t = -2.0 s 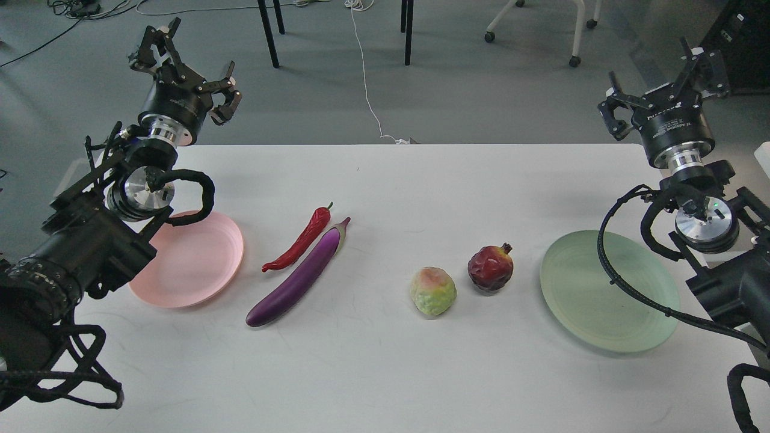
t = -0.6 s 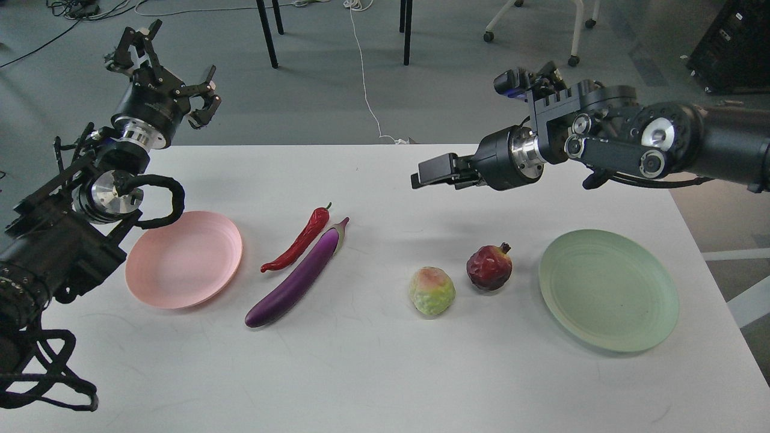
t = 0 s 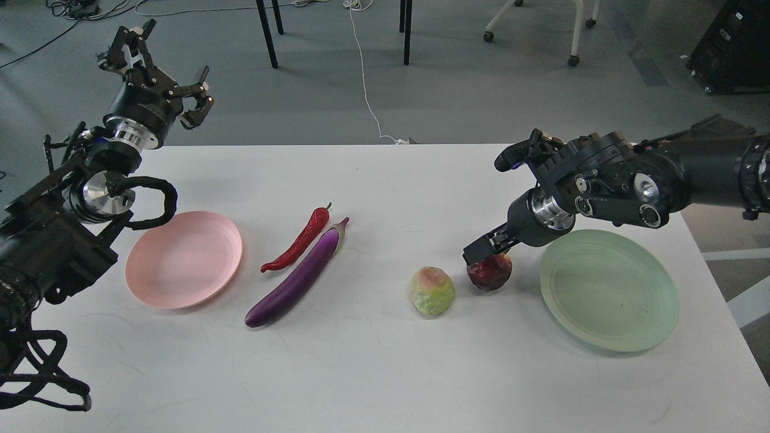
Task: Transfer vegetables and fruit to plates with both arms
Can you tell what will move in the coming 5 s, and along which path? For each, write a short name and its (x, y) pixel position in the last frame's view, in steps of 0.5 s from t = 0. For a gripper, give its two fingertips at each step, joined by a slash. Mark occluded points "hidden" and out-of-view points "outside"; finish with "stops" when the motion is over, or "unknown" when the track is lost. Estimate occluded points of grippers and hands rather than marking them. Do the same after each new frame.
dark red pomegranate: (490, 267) (497, 264) (531, 253) (590, 270) (622, 280) (604, 279) (605, 276) (606, 278) (606, 278) (608, 277) (613, 275)
green and pink round fruit: (432, 292) (432, 292) (432, 292) (432, 292) (432, 292) (432, 292) (431, 293) (449, 281) (519, 264) (576, 298) (578, 297)
robot's left gripper: (154, 24)/(204, 66) (152, 25)/(202, 67) (153, 22)/(203, 64) (149, 22)/(200, 64) (145, 22)/(196, 65) (151, 21)/(200, 65) (148, 20)/(197, 64) (136, 19)/(187, 63) stops
robot's right gripper: (466, 259)/(503, 243) (483, 278)/(504, 269) (526, 247)/(550, 238) (604, 281)/(638, 268) (596, 272)/(637, 260) (450, 243)/(487, 231) (413, 285)/(446, 268) (424, 295)/(446, 282) (513, 275)/(536, 264) (558, 303)/(597, 286) (560, 250)/(601, 236)

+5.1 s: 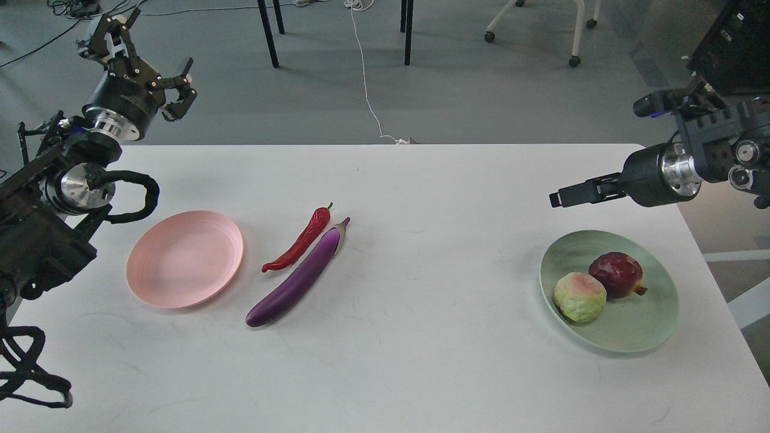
long purple eggplant: (300, 277) (300, 277) (300, 277) (300, 277) (301, 275) (296, 260) (237, 238) (171, 263) (182, 262) (176, 262) (176, 262)
robot's left gripper: (138, 11)/(188, 56) (264, 15)/(270, 67) (348, 210)/(317, 194) (327, 273)/(306, 247) (320, 273)/(310, 261) (311, 257)/(308, 254) (206, 218)/(202, 217) (192, 251)/(173, 244) (194, 213)/(168, 204) (305, 206)/(286, 191) (312, 247)/(297, 232)
robot's right gripper: (551, 199)/(592, 192) (572, 46)/(586, 83) (678, 4)/(638, 62) (698, 51)/(646, 99) (696, 54)/(645, 101) (695, 66)/(645, 112) (702, 68)/(652, 114) (702, 70)/(652, 116) (700, 81)/(651, 126) (700, 80)/(651, 125) (701, 72)/(652, 118)

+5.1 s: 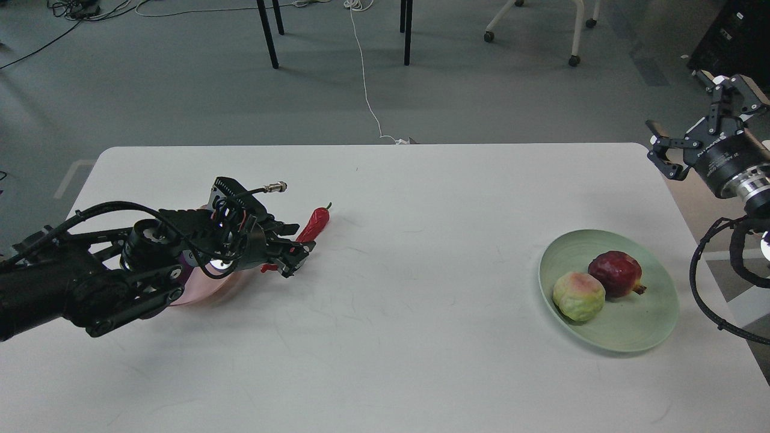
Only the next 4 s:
red chili pepper: (302, 241) (299, 241) (249, 223) (210, 238) (207, 262) (209, 268) stops
robot's left gripper: (310, 248)/(296, 236) (290, 257)/(287, 254) (255, 229)/(252, 227) (198, 270)/(181, 258) (201, 270)/(178, 255) (225, 179)/(185, 173) (223, 32)/(228, 81) (169, 26)/(210, 73) unknown
robot's right gripper: (701, 73)/(652, 118) (700, 73)/(651, 119) (702, 74)/(653, 120) (696, 76)/(647, 122) (700, 76)/(651, 122) (705, 59)/(654, 106) (734, 14)/(669, 61) (687, 31)/(624, 66) unknown

